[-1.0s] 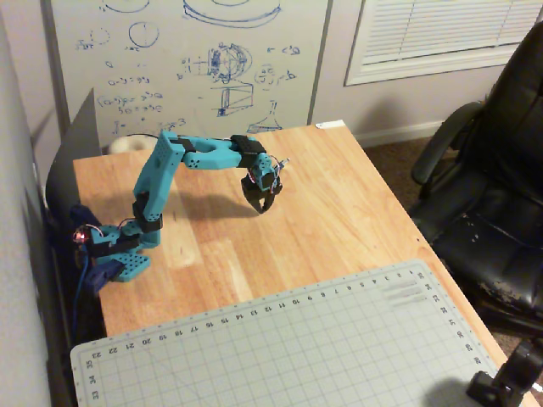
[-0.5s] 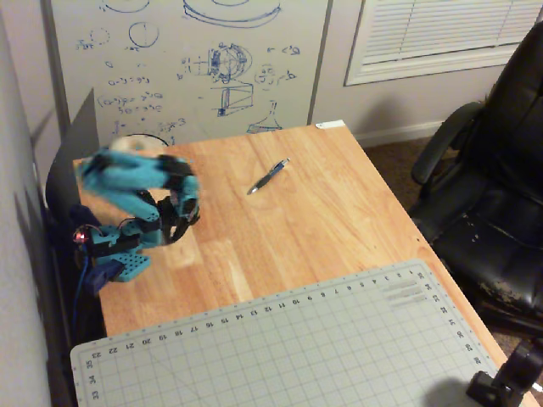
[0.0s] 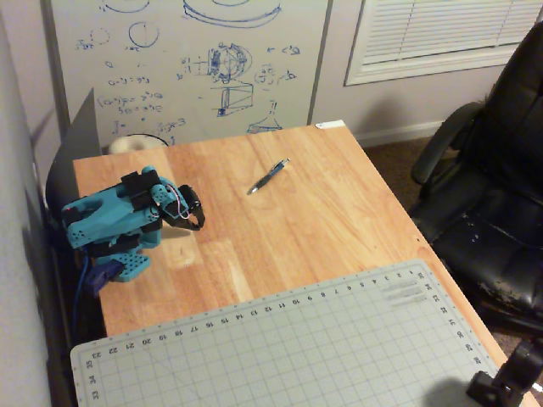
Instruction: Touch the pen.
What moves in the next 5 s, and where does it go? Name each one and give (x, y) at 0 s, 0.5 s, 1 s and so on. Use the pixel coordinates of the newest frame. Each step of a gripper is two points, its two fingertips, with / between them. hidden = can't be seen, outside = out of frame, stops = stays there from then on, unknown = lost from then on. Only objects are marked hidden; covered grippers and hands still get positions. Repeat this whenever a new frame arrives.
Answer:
black robot gripper: (199, 230)/(201, 229) (204, 207)/(208, 204) (220, 184)/(223, 182) (238, 174)/(241, 173) (249, 179)/(252, 178) (258, 184)/(260, 183) (257, 185)/(260, 184) (255, 185)/(257, 184) (256, 189)/(258, 188) stops

